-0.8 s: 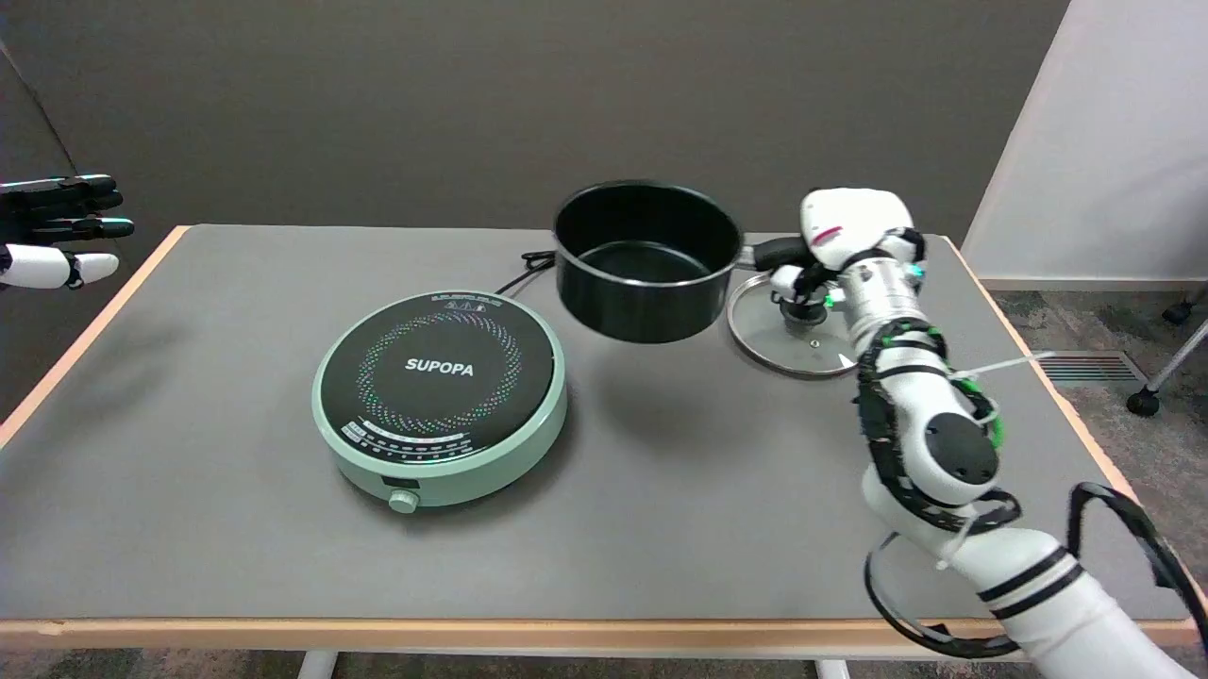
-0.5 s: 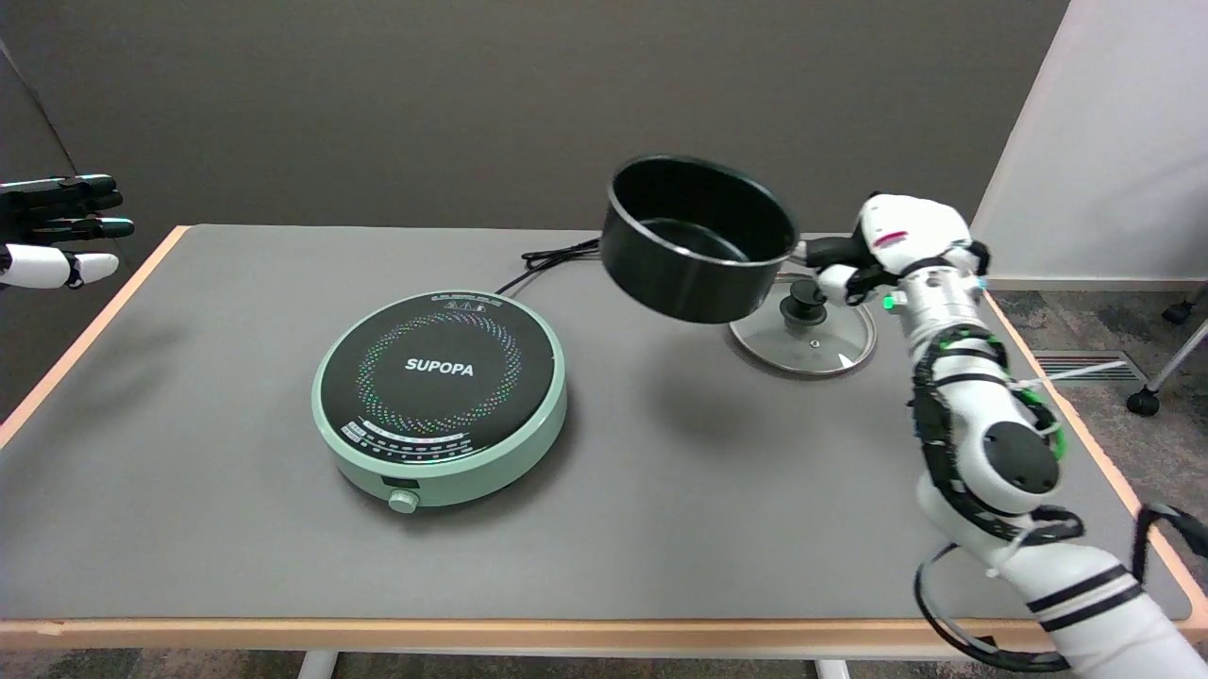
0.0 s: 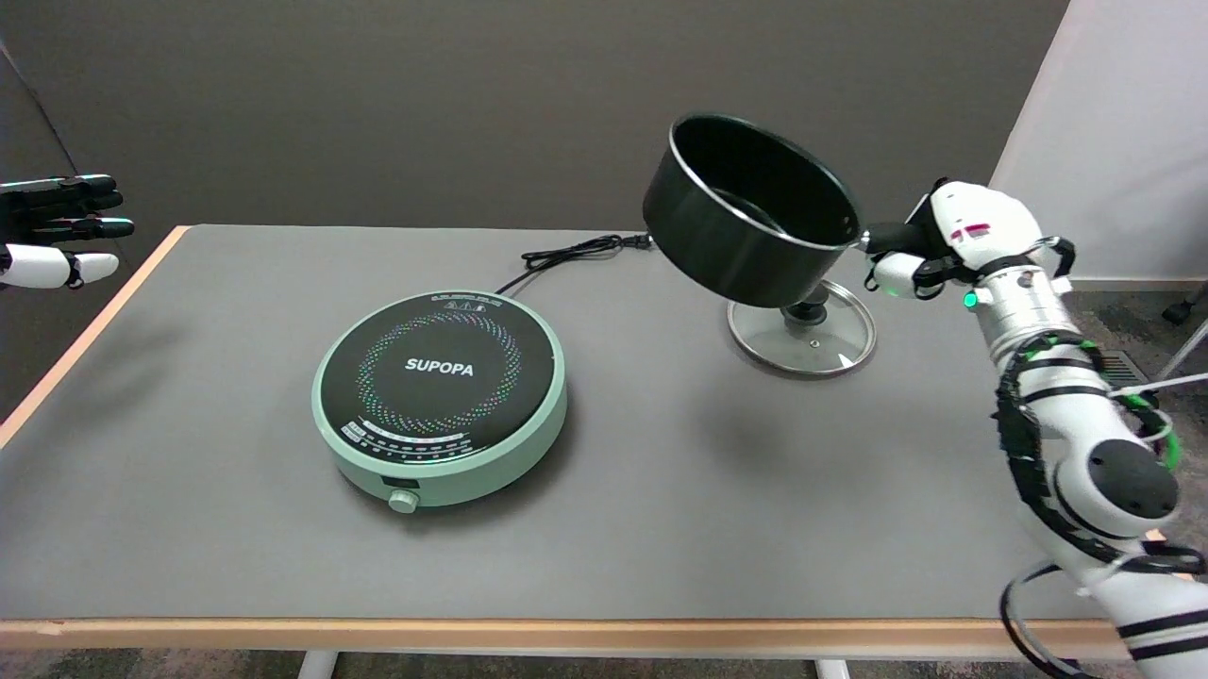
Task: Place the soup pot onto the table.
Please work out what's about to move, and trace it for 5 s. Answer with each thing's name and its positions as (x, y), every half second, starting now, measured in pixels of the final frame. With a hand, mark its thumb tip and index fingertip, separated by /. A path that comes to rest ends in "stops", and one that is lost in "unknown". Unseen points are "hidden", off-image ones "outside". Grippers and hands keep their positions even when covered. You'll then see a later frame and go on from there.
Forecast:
black soup pot with handle: (764, 213) (782, 228) (791, 266) (801, 312) (801, 347) (775, 375) (740, 402) (680, 419) (658, 430) (663, 430) (685, 420)
right robot hand: (883, 266)/(910, 255) (905, 273)/(931, 260) (916, 289)/(939, 277) (926, 321)/(945, 310) (926, 358)/(943, 348) (899, 391)/(916, 380) (865, 416)/(883, 405) (806, 428)/(823, 415) (783, 435)/(800, 422) (787, 436)/(804, 422) (806, 433)/(821, 398)

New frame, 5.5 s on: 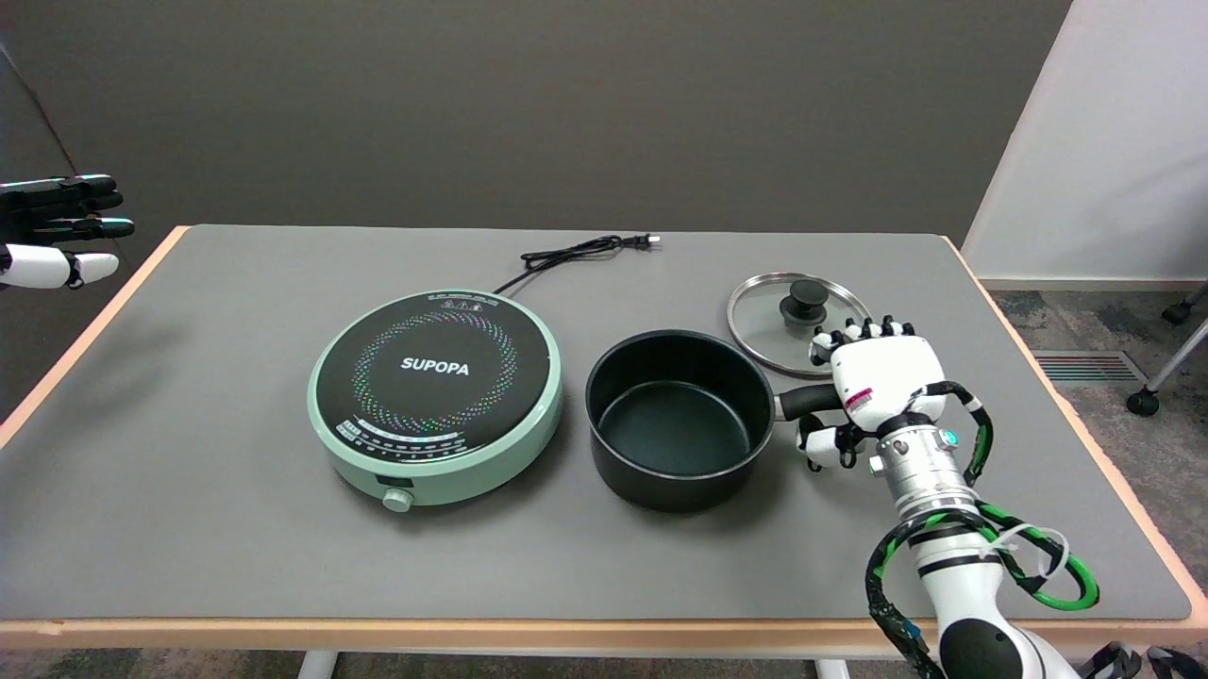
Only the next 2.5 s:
right robot hand: (810, 441)/(819, 356) (807, 463)/(797, 319) (776, 439)/(778, 275) (772, 373)/(794, 218) (823, 265)/(861, 139) (853, 200)/(902, 92)

